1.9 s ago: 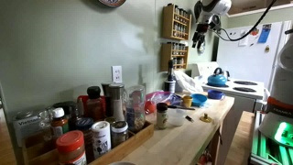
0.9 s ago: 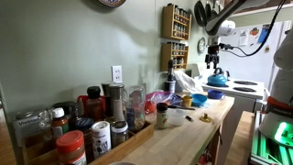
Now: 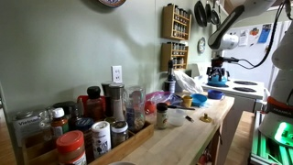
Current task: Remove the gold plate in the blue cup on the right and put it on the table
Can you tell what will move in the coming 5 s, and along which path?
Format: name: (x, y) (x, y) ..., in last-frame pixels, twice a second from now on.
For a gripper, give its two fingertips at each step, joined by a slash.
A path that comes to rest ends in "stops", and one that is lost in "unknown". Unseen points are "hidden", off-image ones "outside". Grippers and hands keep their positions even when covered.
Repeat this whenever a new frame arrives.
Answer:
gripper: (219, 81)/(211, 81) (220, 86)/(211, 87) (219, 85)/(210, 86) (218, 88)/(212, 88) (219, 92)/(216, 93) (220, 93)/(216, 94) (219, 94)/(216, 95) (219, 95)/(216, 96) (217, 95)/(217, 95) (214, 95)/(214, 95) (215, 91)/(215, 91)

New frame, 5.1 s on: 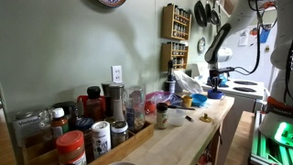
dark blue cup: (215, 94) (215, 94) (215, 94) (215, 94) (215, 94) (214, 94) (213, 94) (211, 94) stops
gripper: (216, 91)/(215, 91) (217, 89)/(211, 90) (216, 92)/(211, 92) (216, 93)/(212, 94) (216, 94)/(212, 95) (216, 95)/(211, 95) (214, 94)/(210, 95) (212, 94)/(211, 94) (211, 91)/(211, 91) (211, 87)/(211, 87) (215, 85)/(215, 85)

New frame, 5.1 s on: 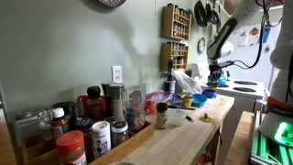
gripper: (216, 85)/(216, 85) (217, 80)/(217, 80) (216, 79)/(216, 80) (215, 79)/(215, 79) (215, 79)/(215, 79) (214, 79)/(214, 79) (215, 79)/(215, 79) (215, 78)/(215, 78) (214, 77)/(214, 77) (214, 77)/(214, 77) (212, 79)/(212, 79)

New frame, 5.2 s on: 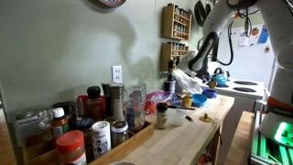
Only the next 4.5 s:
small gold plate: (212, 84) (214, 86) (220, 85) (214, 87) (213, 93) (216, 96) (211, 97) (208, 99) stops
gripper: (212, 80)/(212, 80) (216, 82)/(216, 82) (222, 83)/(222, 83) (217, 86)/(217, 86) (214, 91)/(214, 91) (216, 95)/(216, 95) (212, 96)/(212, 96) (207, 98)/(207, 98) (205, 100)/(205, 100) (211, 93)/(211, 95)

